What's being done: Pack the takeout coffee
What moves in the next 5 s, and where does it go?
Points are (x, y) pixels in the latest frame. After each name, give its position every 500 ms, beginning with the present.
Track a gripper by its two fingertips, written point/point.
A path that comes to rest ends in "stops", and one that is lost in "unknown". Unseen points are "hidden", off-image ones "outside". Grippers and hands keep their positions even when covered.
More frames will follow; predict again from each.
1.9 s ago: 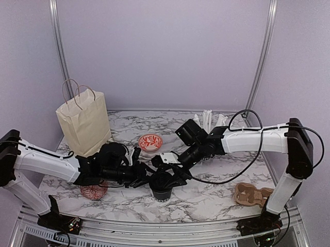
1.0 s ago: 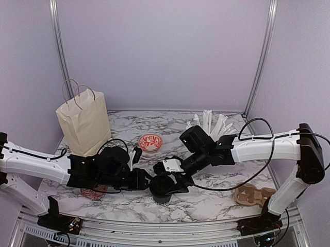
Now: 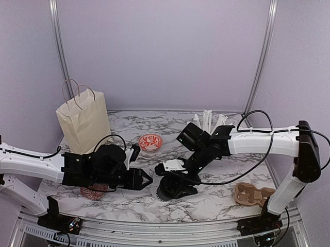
black lidded coffee cup: (168, 189) (166, 188) (163, 188) (161, 188) (159, 191) (158, 193) (159, 194) (162, 197) (166, 204) (166, 204) (162, 202)
robot's left gripper: (143, 180)/(152, 181) (142, 177)/(151, 178) (141, 179)/(151, 180) (145, 180)/(156, 180) (143, 176)/(153, 176) (147, 179)/(158, 179) (150, 182)/(160, 183) (153, 185)/(162, 185) (149, 189)/(160, 190) (142, 186)/(154, 187) (129, 183)/(142, 182)
robot's right gripper: (175, 197)/(169, 177) (168, 191)/(162, 171) (178, 193)/(173, 173) (181, 205)/(174, 186) (180, 217)/(169, 199) (190, 203)/(183, 190) (178, 201)/(175, 195) (179, 203)/(177, 197) (181, 203)/(178, 196) (179, 201)/(177, 190) (165, 211)/(168, 195)

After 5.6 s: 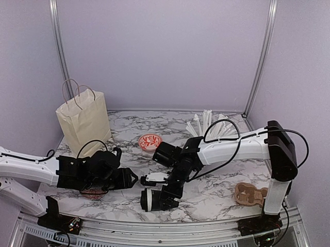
black lidded coffee cup: (158, 200) (159, 197) (162, 190) (161, 192) (160, 193) (161, 193) (161, 193) (159, 193) (161, 198) (157, 200) (155, 200)
robot's left gripper: (125, 180)/(137, 178) (120, 182)/(132, 180) (120, 178)/(132, 180) (125, 176)/(134, 189) (141, 182)/(146, 199) (146, 185)/(151, 202) (136, 173)/(146, 193) (142, 181)/(152, 201) (149, 185)/(157, 207) (146, 189)/(154, 209) (143, 189)/(152, 208)
robot's right gripper: (162, 209)/(166, 192) (165, 209)/(166, 195) (168, 199)/(169, 188) (169, 202)/(165, 191) (169, 204)/(165, 193) (170, 204)/(165, 194) (170, 204)/(165, 194) (169, 203)/(163, 193) (172, 207)/(166, 197) (165, 209)/(159, 200) (162, 210)/(155, 200)

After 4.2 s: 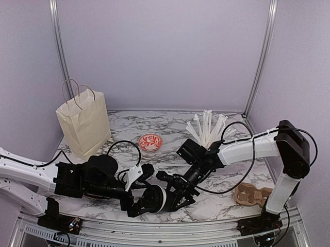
black lidded coffee cup: (161, 199) (154, 201) (156, 200) (160, 200) (164, 201) (165, 202) (165, 202) (163, 203) (164, 203) (164, 202) (156, 203)
robot's left gripper: (150, 187)/(157, 208) (143, 189)/(152, 209) (146, 188)/(155, 207) (151, 189)/(159, 208) (156, 189)/(164, 208) (156, 192)/(164, 210) (157, 191)/(165, 210) (156, 192)/(164, 210) (158, 192)/(166, 210) (158, 192)/(166, 210) (155, 187)/(165, 208)
robot's right gripper: (171, 209)/(165, 199) (162, 210)/(156, 201) (163, 211)/(156, 198) (172, 210)/(165, 195) (176, 210)/(170, 195) (183, 206)/(176, 189) (186, 201)/(182, 192) (175, 199)/(172, 191) (186, 192)/(183, 183) (186, 207)/(183, 203) (175, 204)/(173, 201)

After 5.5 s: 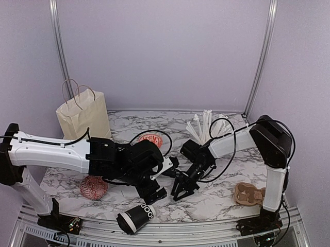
black lidded coffee cup: (136, 219) (138, 223) (131, 222) (125, 223) (119, 225) (117, 225) (116, 225) (134, 199) (140, 175) stops
robot's left gripper: (152, 175)/(165, 196) (110, 137)/(133, 150) (99, 140)/(122, 149) (98, 142)/(120, 150) (96, 143)/(119, 151) (93, 143)/(115, 150) (90, 141)/(112, 147) (91, 144)/(109, 157) (115, 158)/(126, 179) (124, 161)/(134, 183) (122, 159)/(132, 182)
robot's right gripper: (175, 199)/(173, 194) (165, 215)/(153, 194) (159, 232)/(146, 212) (144, 231)/(136, 210) (138, 233)/(136, 213) (133, 234)/(132, 213) (129, 235)/(128, 216) (145, 217)/(144, 203) (149, 186)/(146, 173) (152, 190)/(148, 177) (153, 191)/(147, 178)

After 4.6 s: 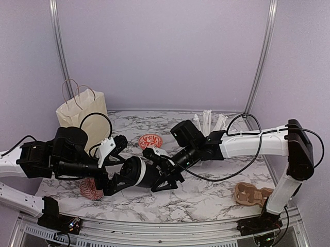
black lidded coffee cup: (141, 173) (142, 175) (143, 176) (142, 180) (136, 187) (139, 194) (143, 197) stops
robot's left gripper: (124, 161)/(134, 182) (122, 158)/(131, 181) (127, 163)/(135, 185) (129, 168)/(135, 188) (124, 175)/(131, 194) (128, 181)/(136, 200) (135, 183)/(142, 202) (140, 183)/(147, 202) stops
robot's right gripper: (152, 190)/(148, 177) (153, 191)/(147, 178) (154, 193)/(148, 179) (157, 196)/(149, 177) (170, 190)/(168, 173) (164, 188)/(163, 184) (160, 195)/(160, 195) (159, 195)/(159, 195) (157, 193)/(157, 193) (155, 194)/(155, 194) (153, 194)/(153, 194)

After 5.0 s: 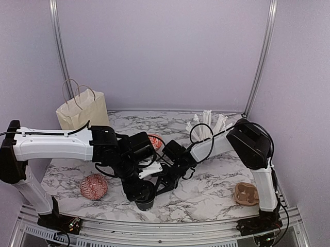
black lidded coffee cup: (144, 196) (147, 195) (145, 197) (132, 200) (131, 202) (134, 202) (147, 192) (159, 182) (165, 171) (167, 170) (169, 171)
robot's left gripper: (140, 185)/(146, 202) (144, 182)/(150, 199) (146, 188)/(152, 205) (143, 180)/(151, 202) (131, 179)/(139, 202) (126, 191)/(131, 214) (136, 197)/(138, 215) (156, 175)/(163, 193) (165, 162)/(175, 178) (166, 162)/(177, 178) (164, 161)/(179, 180)
robot's right gripper: (153, 194)/(153, 194) (154, 187)/(154, 187) (154, 178)/(155, 177) (156, 178)/(156, 176) (162, 174)/(162, 169) (167, 174)/(167, 166) (176, 167)/(175, 159) (184, 164)/(181, 150) (179, 173)/(175, 156) stops

